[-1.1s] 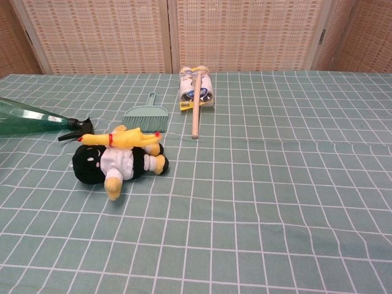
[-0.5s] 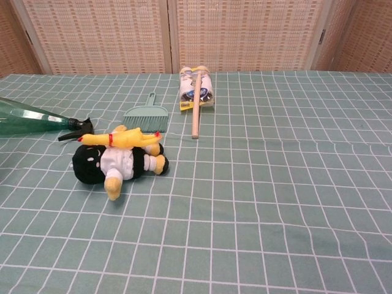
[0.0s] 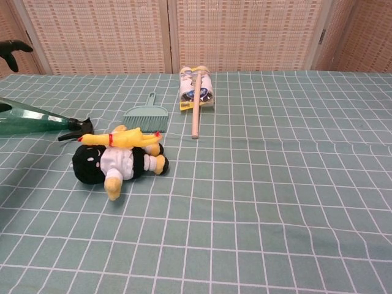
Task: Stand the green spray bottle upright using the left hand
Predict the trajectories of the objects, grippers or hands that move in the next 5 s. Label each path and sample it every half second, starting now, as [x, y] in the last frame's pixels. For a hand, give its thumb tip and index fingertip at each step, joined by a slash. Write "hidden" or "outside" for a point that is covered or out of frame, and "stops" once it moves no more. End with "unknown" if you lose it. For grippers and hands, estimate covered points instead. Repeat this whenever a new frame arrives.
green spray bottle: [26, 119] [26, 119] [26, 119] [26, 119] [26, 119] [24, 119] [24, 118] [34, 98] [47, 77] [59, 72] [68, 64]
left robot hand: [12, 107]/[32, 50] [72, 116]/[97, 76] [77, 122]/[94, 94] [60, 124]/[73, 100] [54, 129]/[67, 107] [46, 133]/[56, 114] [46, 132]/[53, 114] [57, 102]/[57, 82] [61, 64]/[52, 43] [63, 45]/[52, 31] [64, 32]/[52, 23]

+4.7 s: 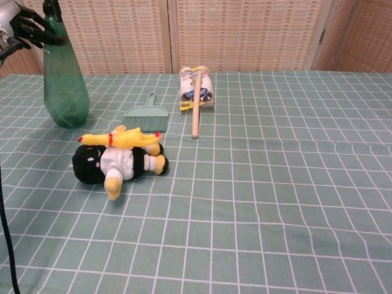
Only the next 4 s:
green spray bottle: [64, 72] [70, 59] [69, 64] [68, 68] [70, 72] [73, 73] stops
left robot hand: [65, 41]/[55, 31] [63, 25]/[50, 17] [62, 31]/[48, 23] [61, 37]/[48, 28] [64, 41]/[52, 32] [66, 46]/[44, 21] [70, 49]/[40, 16] [63, 50]/[33, 12] outside

